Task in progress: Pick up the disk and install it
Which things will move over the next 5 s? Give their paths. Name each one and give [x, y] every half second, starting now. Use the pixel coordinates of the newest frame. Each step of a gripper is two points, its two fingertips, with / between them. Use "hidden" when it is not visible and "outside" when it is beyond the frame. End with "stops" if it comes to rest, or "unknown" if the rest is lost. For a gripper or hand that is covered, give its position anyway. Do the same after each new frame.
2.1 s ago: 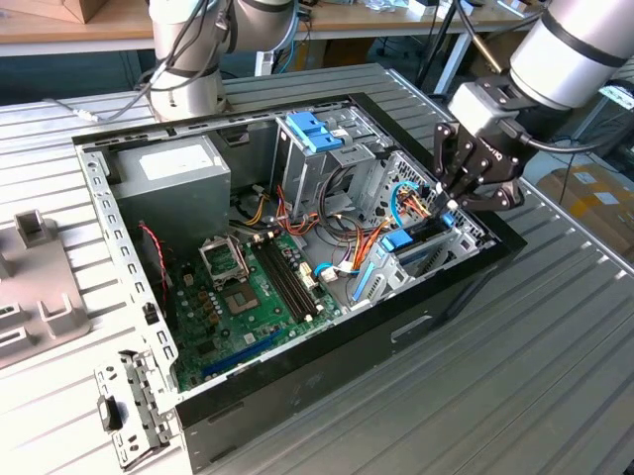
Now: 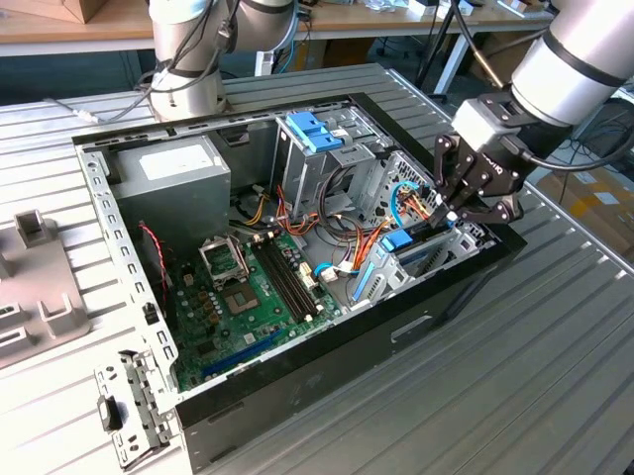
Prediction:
gripper: [440, 219]/[440, 219] [445, 214]/[445, 215] [452, 206]/[452, 206] [454, 203]/[454, 203] [454, 203]/[454, 203] [454, 202]/[454, 203] [454, 202]/[454, 203] [452, 200]/[456, 205] [448, 194]/[461, 210] [449, 188]/[462, 205] [440, 181]/[453, 197]

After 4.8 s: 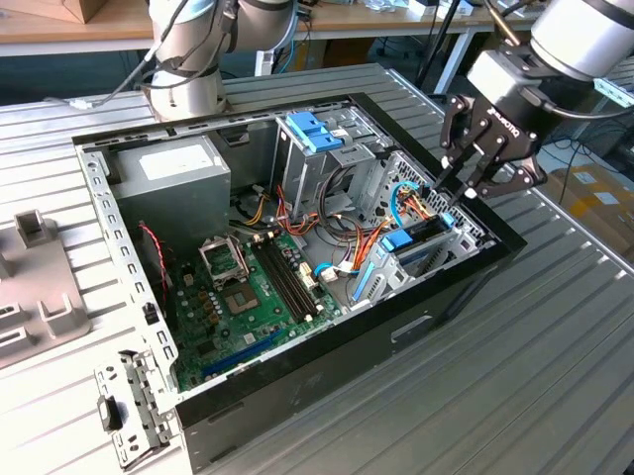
gripper: [444, 184]/[457, 200] [434, 178]/[447, 194] [429, 175]/[442, 190] [424, 172]/[436, 188] [425, 183]/[437, 198] [429, 189]/[443, 204] [431, 191]/[440, 201] [434, 195]/[437, 198] [434, 195]/[438, 198] [427, 198]/[430, 201] [416, 203]/[419, 207]

